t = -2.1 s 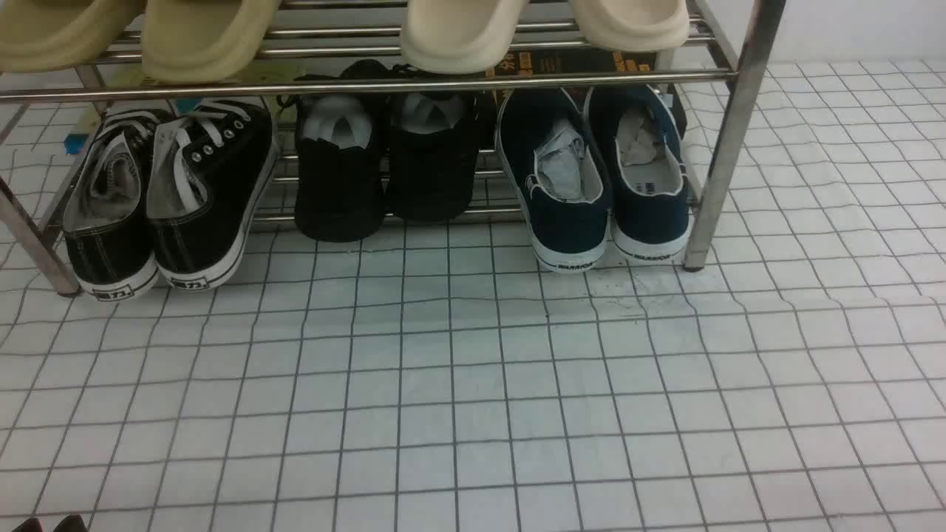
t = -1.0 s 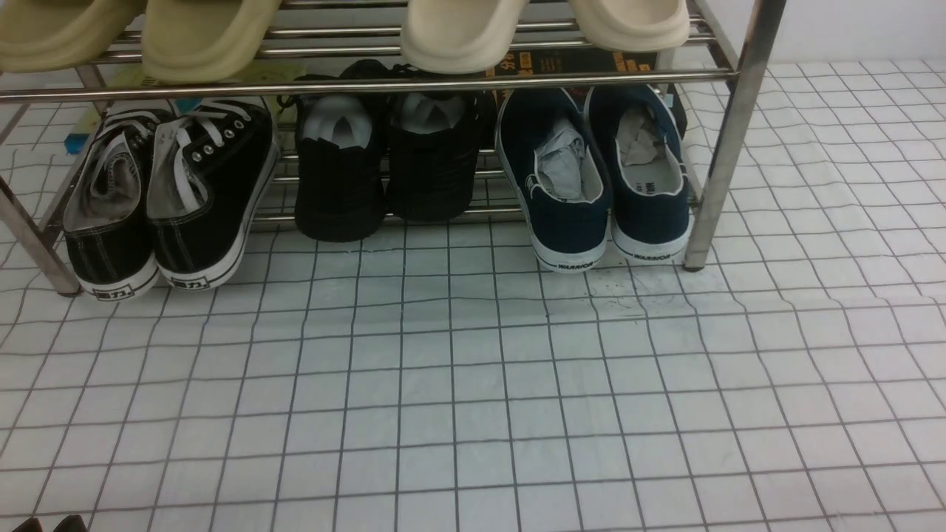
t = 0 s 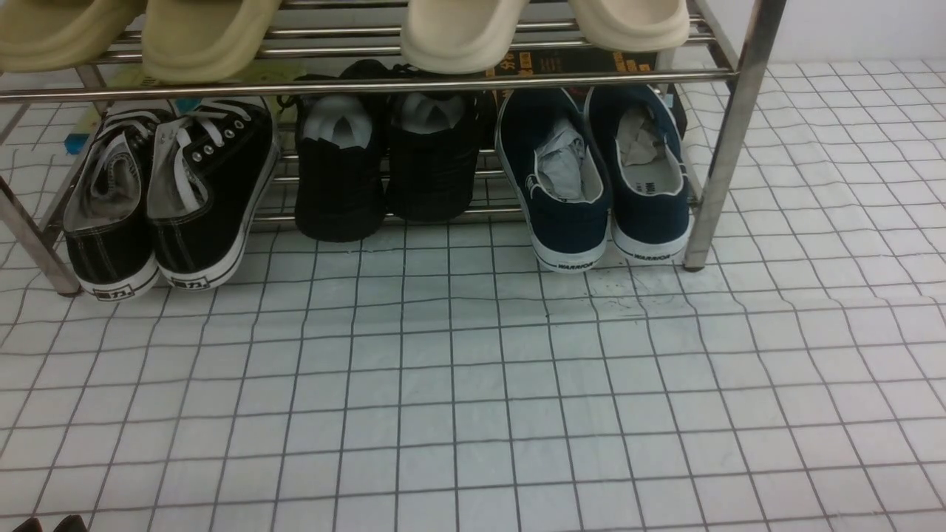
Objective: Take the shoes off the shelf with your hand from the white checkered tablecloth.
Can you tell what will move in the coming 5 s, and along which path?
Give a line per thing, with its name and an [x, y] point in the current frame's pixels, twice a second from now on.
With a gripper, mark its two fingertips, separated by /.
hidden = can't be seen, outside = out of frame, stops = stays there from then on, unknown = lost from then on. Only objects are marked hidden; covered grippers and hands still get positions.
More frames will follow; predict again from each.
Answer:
navy slip-on shoe: [554, 177] [554, 177] [554, 177] [554, 177] [554, 177] [554, 177] [552, 199] [569, 240] [594, 327] [547, 361] [541, 357]
robot's right gripper: outside outside [888, 398]/[890, 398] [609, 330]/[610, 330] [533, 180]/[558, 174] [517, 208]/[555, 195] [543, 213]/[549, 210] [541, 229]/[548, 226] [580, 369]/[588, 365] [528, 366]/[535, 363] [498, 353]/[519, 345]

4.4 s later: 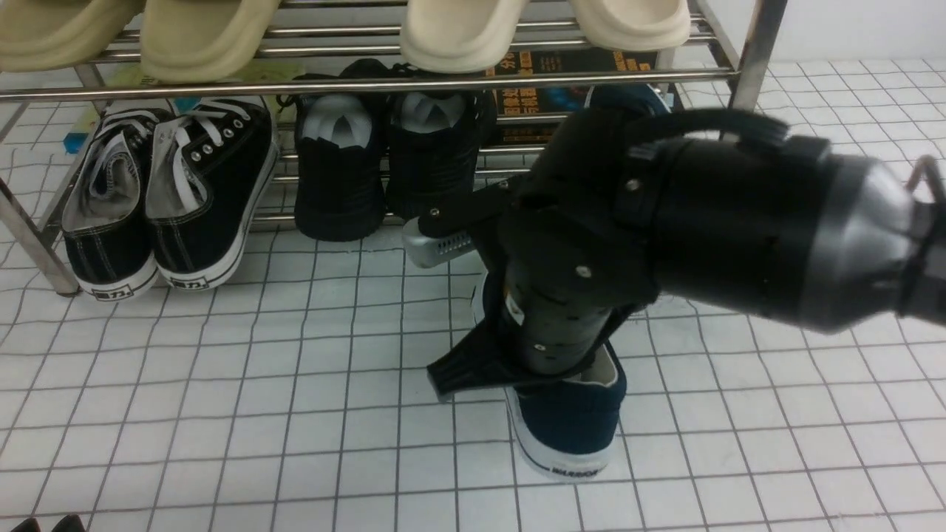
navy slip-on shoe: [548, 362] [542, 358] [536, 354] stops
navy slip-on shoe: [641, 171] [641, 171] [641, 171] [641, 171] [645, 176] [673, 244] [663, 273] [653, 303] [649, 311] [644, 319] [640, 325]
robot's right gripper: [525, 374]/[532, 371] [509, 349]/[520, 345] [509, 253]/[557, 233] [609, 179]/[654, 167] [623, 199]/[627, 198] [652, 273]/[657, 271] [634, 342]/[638, 340] [631, 345]/[641, 340] [650, 287]/[677, 271] [849, 325]/[849, 325] [835, 411]/[836, 410]

